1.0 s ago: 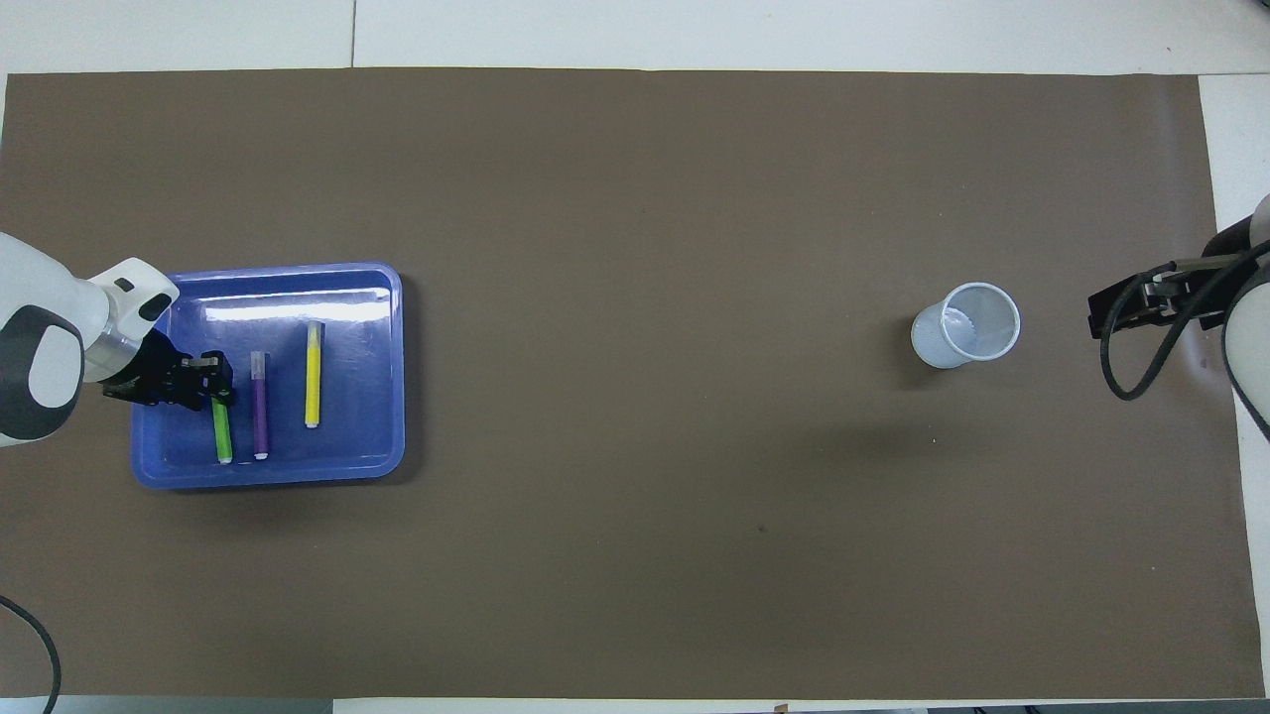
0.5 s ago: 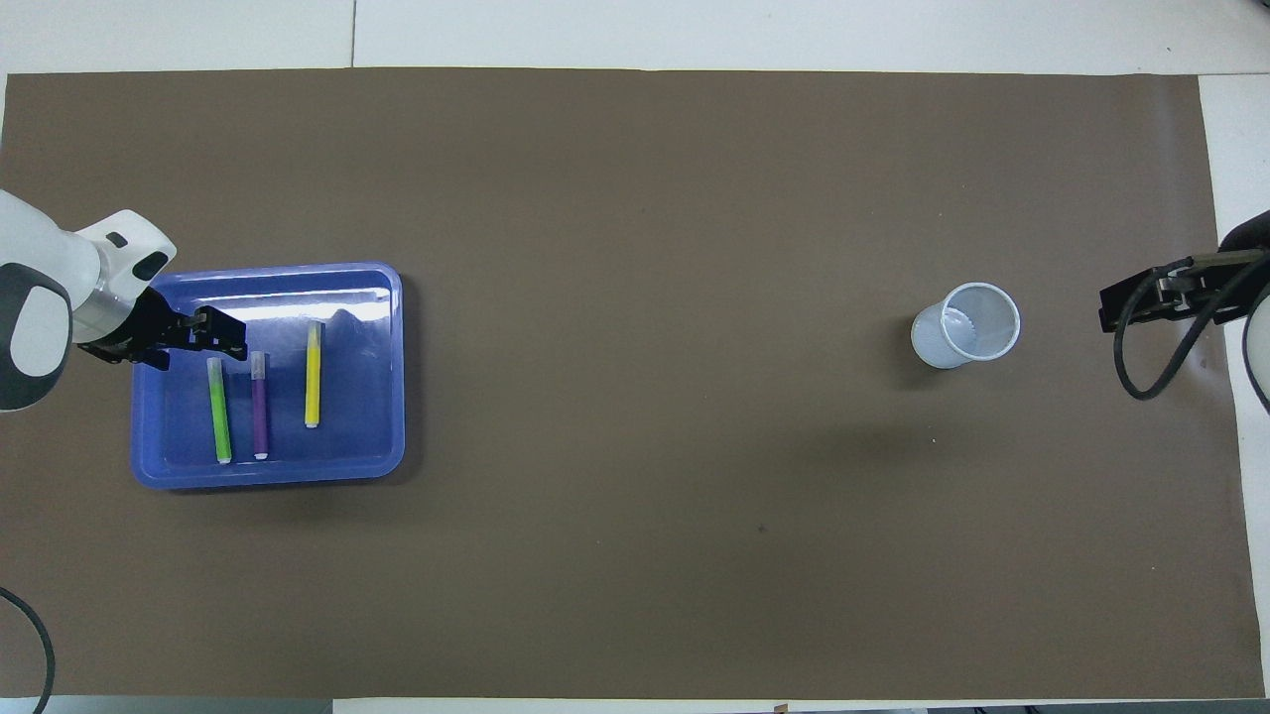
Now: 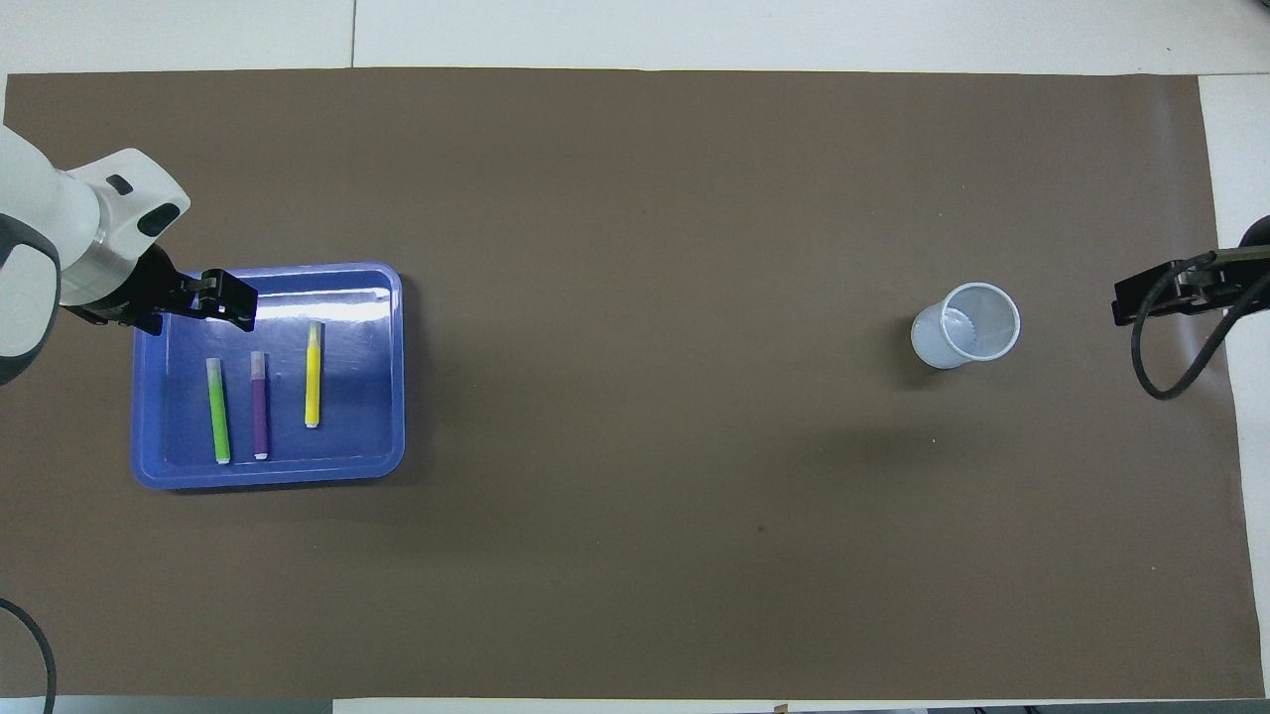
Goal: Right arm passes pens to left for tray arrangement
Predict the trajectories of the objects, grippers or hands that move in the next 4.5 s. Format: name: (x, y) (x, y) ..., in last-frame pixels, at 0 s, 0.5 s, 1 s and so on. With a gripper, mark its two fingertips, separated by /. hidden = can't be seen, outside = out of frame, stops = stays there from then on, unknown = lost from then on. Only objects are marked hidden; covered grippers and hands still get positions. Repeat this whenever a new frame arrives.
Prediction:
robot's left gripper: (243, 320)/(156, 324) (225, 359)/(120, 362) (203, 352)/(95, 358) (212, 360)/(105, 365) (212, 360)/(104, 365) (209, 358)/(100, 362) stops
robot's right gripper: (1230, 305)/(1122, 312) (1247, 304)/(1136, 310) (1259, 306)/(1147, 312) stops

